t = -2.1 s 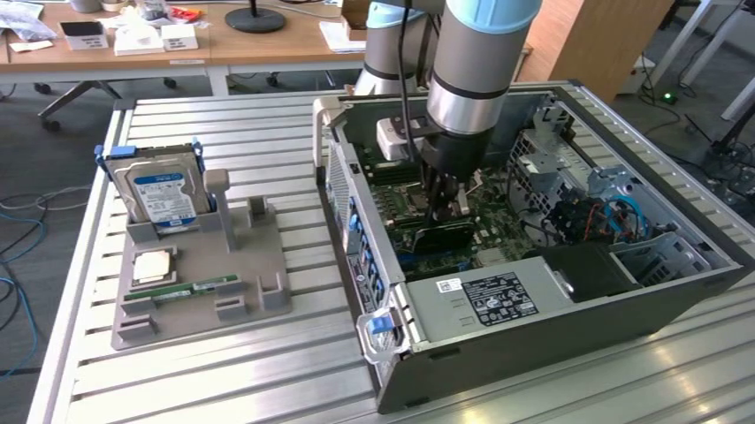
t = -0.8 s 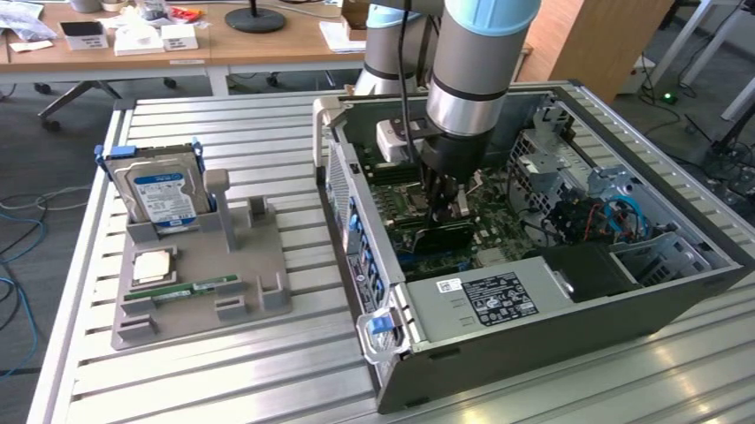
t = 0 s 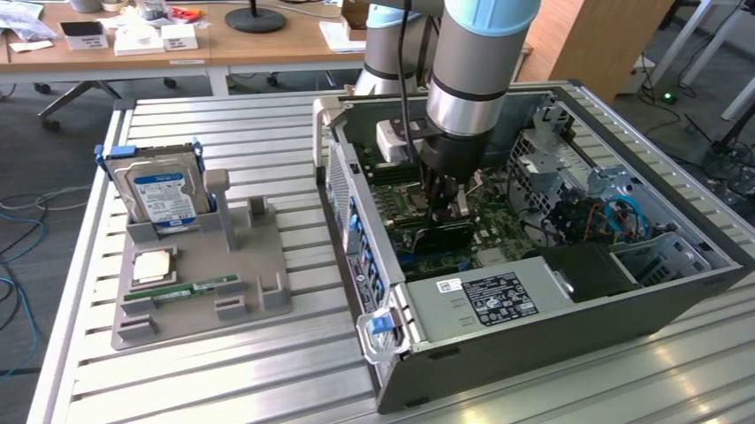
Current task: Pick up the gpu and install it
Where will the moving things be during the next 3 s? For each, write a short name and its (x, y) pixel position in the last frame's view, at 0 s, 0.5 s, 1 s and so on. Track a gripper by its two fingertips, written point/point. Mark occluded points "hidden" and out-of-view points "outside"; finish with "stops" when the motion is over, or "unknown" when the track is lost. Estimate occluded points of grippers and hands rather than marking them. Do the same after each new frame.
gripper: (432, 225)/(432, 225) (433, 222)/(433, 222) (434, 219)/(434, 219) (436, 218)/(436, 218) (437, 214)/(437, 214) stops

